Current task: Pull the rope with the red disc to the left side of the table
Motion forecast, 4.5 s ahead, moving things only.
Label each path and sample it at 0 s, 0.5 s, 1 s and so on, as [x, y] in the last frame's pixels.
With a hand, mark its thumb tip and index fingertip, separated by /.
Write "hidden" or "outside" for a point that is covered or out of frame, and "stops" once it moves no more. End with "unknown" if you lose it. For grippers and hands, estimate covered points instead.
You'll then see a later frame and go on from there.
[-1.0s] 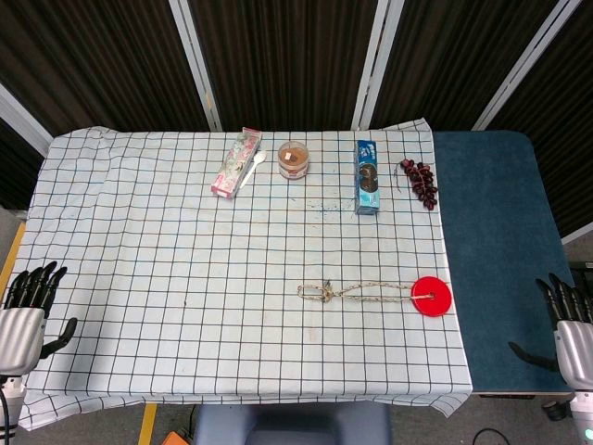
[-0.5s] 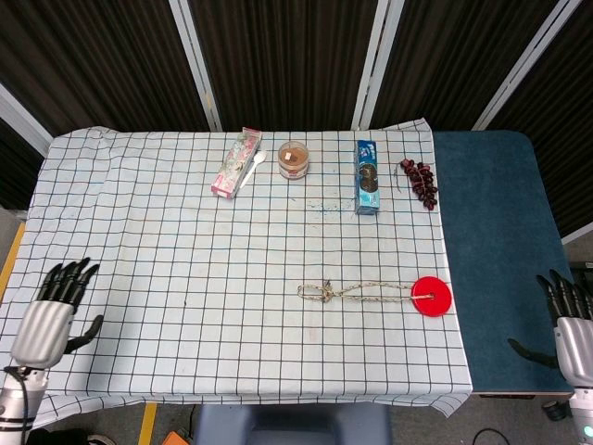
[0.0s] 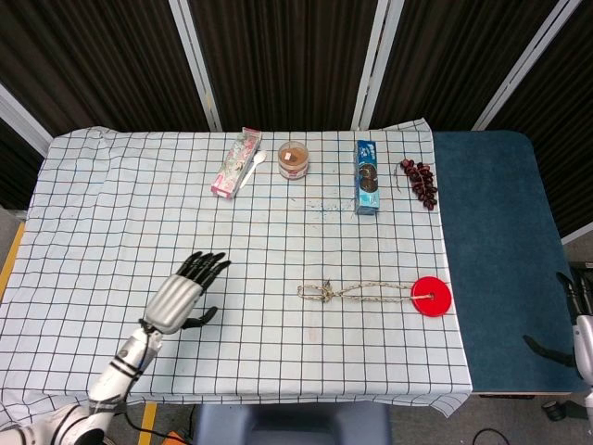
red disc: [431, 296] [431, 296] [431, 296] [431, 296] [431, 296] [422, 296] [318, 291] [204, 290] [155, 293] [135, 294]
knotted beige rope: [358, 292] [358, 292] [358, 292] [358, 292] [359, 293] [349, 290] [241, 282] [132, 283] [112, 289] [108, 301]
left robot hand: [215, 308]/[230, 262] [284, 307]/[306, 266] [299, 297]/[316, 264] [300, 297]/[311, 278] [303, 297]/[308, 290] [287, 291]/[290, 285] [172, 279]/[173, 272] [72, 278]/[72, 271] [85, 279]/[85, 272] [92, 292]/[89, 257]
right robot hand: [524, 337]/[558, 273] [537, 340]/[581, 276] [546, 341]/[591, 279] [546, 340]/[591, 279] [545, 340]/[591, 279] [541, 339]/[588, 278] [532, 337]/[569, 276] [524, 338]/[558, 277] [523, 341]/[557, 280] [520, 343]/[553, 282]

